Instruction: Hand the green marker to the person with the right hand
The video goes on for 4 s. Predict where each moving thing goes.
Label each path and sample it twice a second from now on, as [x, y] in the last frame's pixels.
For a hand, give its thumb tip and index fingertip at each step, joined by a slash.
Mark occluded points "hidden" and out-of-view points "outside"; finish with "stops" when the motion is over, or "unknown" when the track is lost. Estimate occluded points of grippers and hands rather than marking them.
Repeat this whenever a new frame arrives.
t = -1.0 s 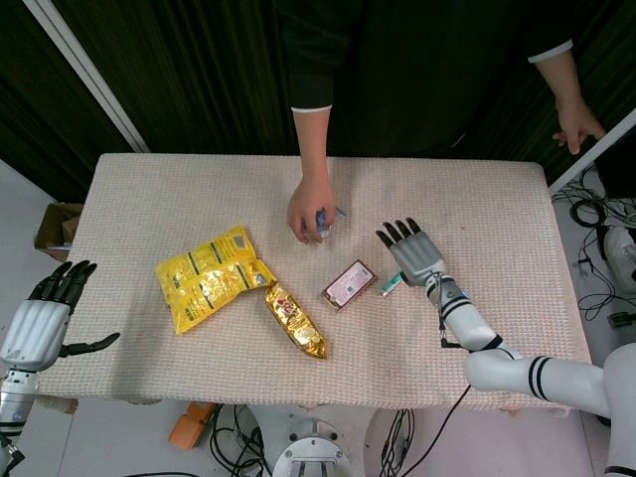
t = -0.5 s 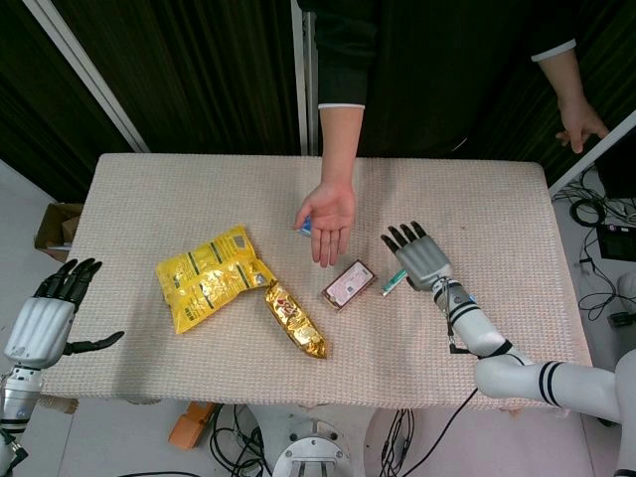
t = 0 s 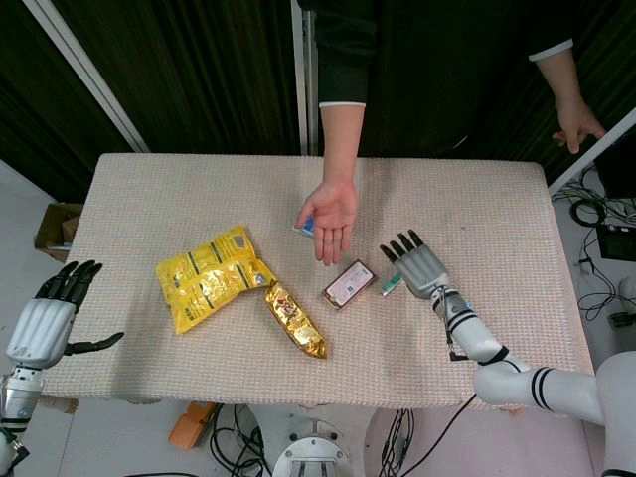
green marker with red cap: [404, 273] [404, 273] [405, 274] [408, 265] [406, 234] [357, 225] [358, 224] [353, 222] [348, 221]
left robot hand: [124, 333]/[102, 263] [122, 335]/[100, 265] [121, 336]/[99, 266] [121, 334]/[98, 264] [122, 331]/[100, 262] [111, 333]/[87, 264] [110, 334]/[85, 264] stops
right robot hand: [405, 278]/[381, 245] [404, 279]/[389, 259] [404, 279]/[389, 263] [405, 270]/[391, 250] [402, 241]/[394, 219] [353, 233]/[340, 213] [352, 232]/[340, 212] [356, 235]/[343, 196] [463, 286]/[458, 234]
human hand on the left: [298, 227]/[319, 260] [299, 228]/[321, 260] [298, 229]/[320, 261] [299, 229]/[321, 260] [303, 231]/[325, 260] [310, 232]/[337, 260] [314, 228]/[342, 254] [314, 226]/[341, 250] [312, 226]/[338, 248]

